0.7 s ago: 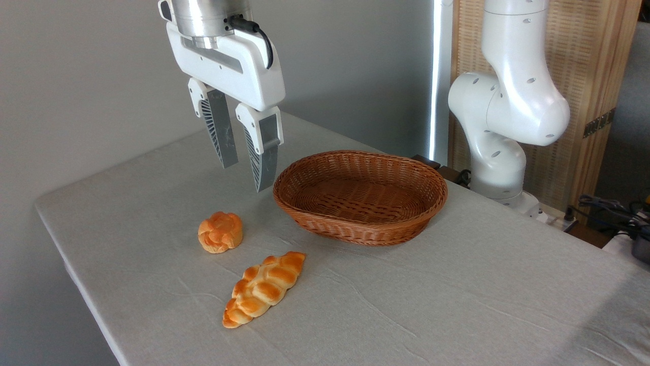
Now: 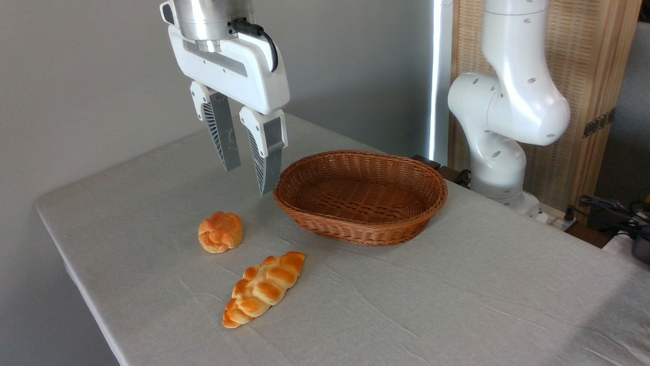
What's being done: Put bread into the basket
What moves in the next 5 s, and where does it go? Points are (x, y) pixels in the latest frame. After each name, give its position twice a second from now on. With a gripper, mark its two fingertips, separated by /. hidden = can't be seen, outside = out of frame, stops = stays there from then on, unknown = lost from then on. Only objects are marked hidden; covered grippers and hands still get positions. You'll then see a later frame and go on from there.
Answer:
round knotted bread roll: (220, 232) (220, 232) (220, 232) (221, 232) (221, 235) (222, 234) (229, 230) (275, 175) (313, 172) (318, 179) (337, 197)
robot gripper: (233, 169)/(269, 192) (215, 178)/(243, 203) (210, 200)/(230, 224) (214, 226)/(226, 245) (218, 231)/(226, 243) (219, 231)/(227, 242) (226, 226)/(231, 233) (272, 170)/(277, 176) (309, 169)/(313, 174) (313, 173)/(318, 182) (308, 171)/(318, 185)

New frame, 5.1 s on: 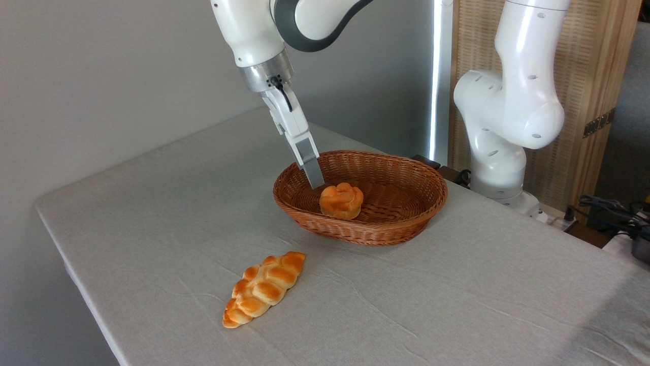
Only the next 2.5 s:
robot gripper: (307, 171)/(318, 186) (265, 158)/(287, 178) (252, 160)/(285, 180) (251, 161)/(286, 181) (257, 162)/(289, 181) (260, 165)/(295, 185)

